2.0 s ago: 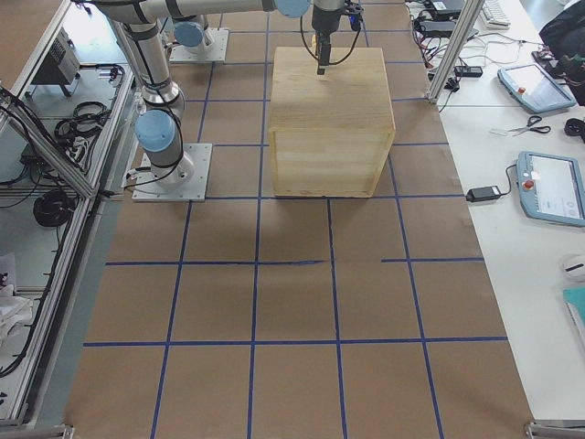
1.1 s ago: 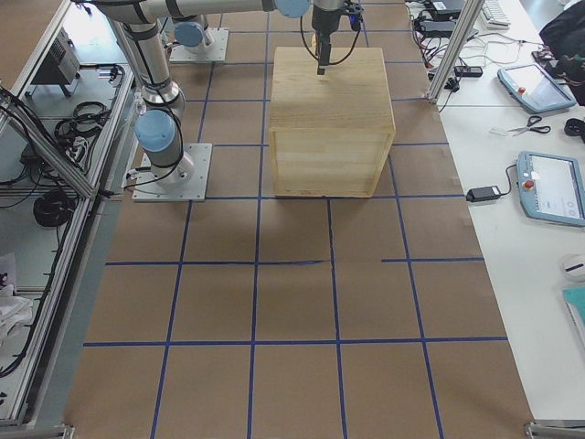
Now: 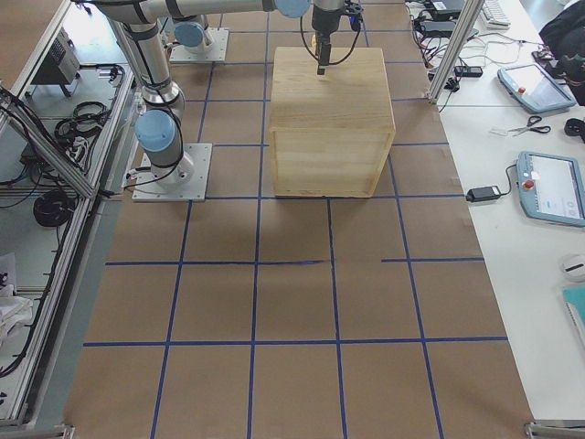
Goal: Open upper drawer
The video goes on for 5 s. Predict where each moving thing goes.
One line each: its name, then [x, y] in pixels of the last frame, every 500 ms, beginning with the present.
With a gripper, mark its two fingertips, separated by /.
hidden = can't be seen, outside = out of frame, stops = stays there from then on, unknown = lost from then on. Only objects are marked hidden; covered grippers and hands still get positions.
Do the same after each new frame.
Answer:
robot's left gripper: outside outside outside outside/[325, 10] [324, 26]/[329, 35] [326, 47]/[334, 53] [325, 55]/[333, 61] [325, 61]/[332, 68] [325, 62]/[332, 69] [327, 60]/[333, 68] [330, 56]/[335, 65]

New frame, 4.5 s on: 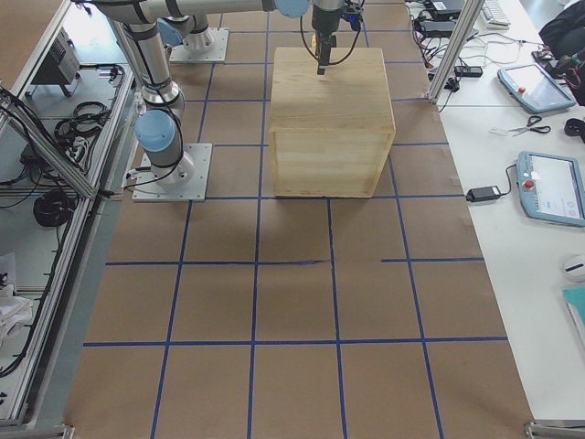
wooden upper drawer: hidden hidden hidden [329, 82] [329, 77] [329, 72] [329, 67] [329, 64] stops
robot's left gripper: [326, 60]/[333, 68] [329, 56]/[335, 65] [334, 51]/[340, 60] [336, 48]/[342, 58] [338, 44]/[343, 54] [339, 40]/[345, 49] [339, 34]/[345, 43] [339, 32]/[345, 42] [340, 30]/[345, 40] stops

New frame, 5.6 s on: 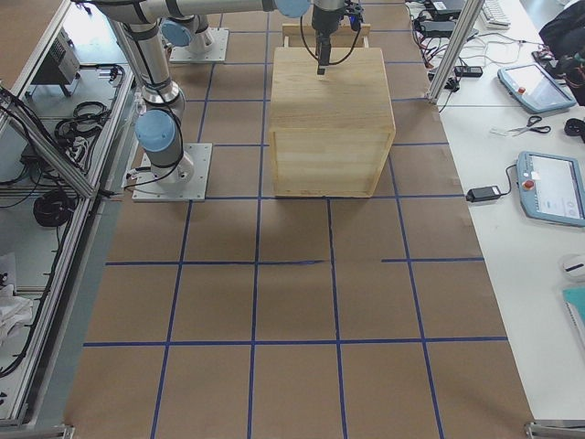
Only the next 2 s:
robot's left gripper: [336, 21]/[340, 31] [332, 2]/[338, 13] outside outside outside

